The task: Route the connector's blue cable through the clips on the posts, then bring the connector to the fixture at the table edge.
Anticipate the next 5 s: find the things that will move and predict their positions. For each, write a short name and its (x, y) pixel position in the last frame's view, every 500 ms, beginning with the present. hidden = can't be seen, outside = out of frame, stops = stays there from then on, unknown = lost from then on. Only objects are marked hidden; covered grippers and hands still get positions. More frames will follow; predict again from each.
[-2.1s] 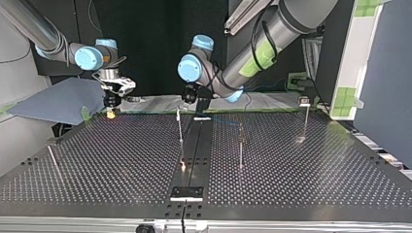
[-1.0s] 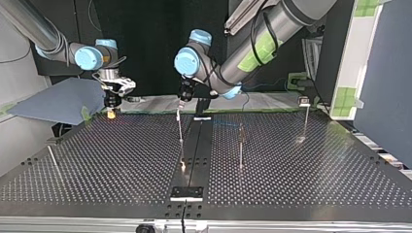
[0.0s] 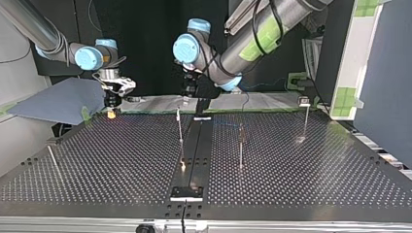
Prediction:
thin blue cable: (210, 119) (210, 119) (210, 119) (210, 119) (210, 119) (210, 119) (210, 119) (210, 119) (210, 119) (205, 116) (194, 113)
small gray connector: (118, 112) (118, 112) (118, 112) (119, 112) (119, 111) (119, 111) (120, 111) (120, 111) (120, 111) (111, 113) (89, 123)
robot's left gripper: (188, 101) (188, 98) (185, 92) (195, 91) (206, 83) (214, 73) (221, 62) (229, 48) (232, 44) stops
robot's right gripper: (114, 113) (114, 113) (115, 113) (115, 113) (115, 113) (115, 113) (115, 113) (116, 112) (116, 112) (107, 114) (87, 123)

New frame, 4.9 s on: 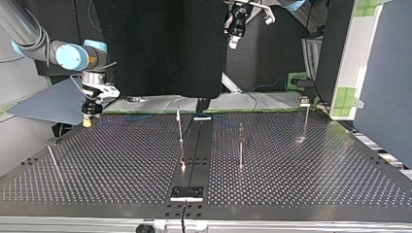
thin blue cable: (197, 114) (183, 109) (176, 112) stops
small gray connector: (95, 120) (66, 133) (55, 129) (55, 129) (56, 129) (58, 130) (60, 131) stops
robot's right gripper: (92, 121) (62, 133) (48, 130) (56, 121) (49, 127) (52, 131) (55, 133) stops

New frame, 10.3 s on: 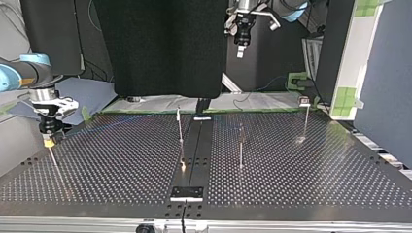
robot's right gripper: (54, 140) (54, 140) (55, 141) (56, 140) (55, 140) (52, 140) (50, 139) (47, 139) (42, 138) (33, 135) (27, 129)

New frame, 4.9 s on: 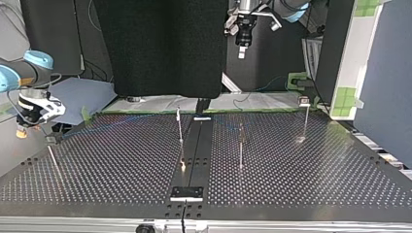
robot's left gripper: (241, 55) (242, 55) (242, 55) (242, 55) (242, 55) (236, 60) (230, 63) (232, 61) (234, 58) (237, 60) (243, 61)
robot's right gripper: (28, 131) (23, 125) (26, 119) (39, 113) (59, 116) (77, 116) (95, 114) (113, 102) (131, 87) (151, 79) (170, 68)

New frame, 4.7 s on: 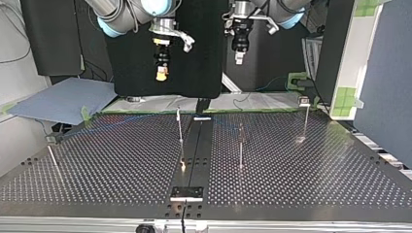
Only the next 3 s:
robot's left gripper: (238, 61) (247, 61) stops
robot's right gripper: (162, 74) (167, 68) stops

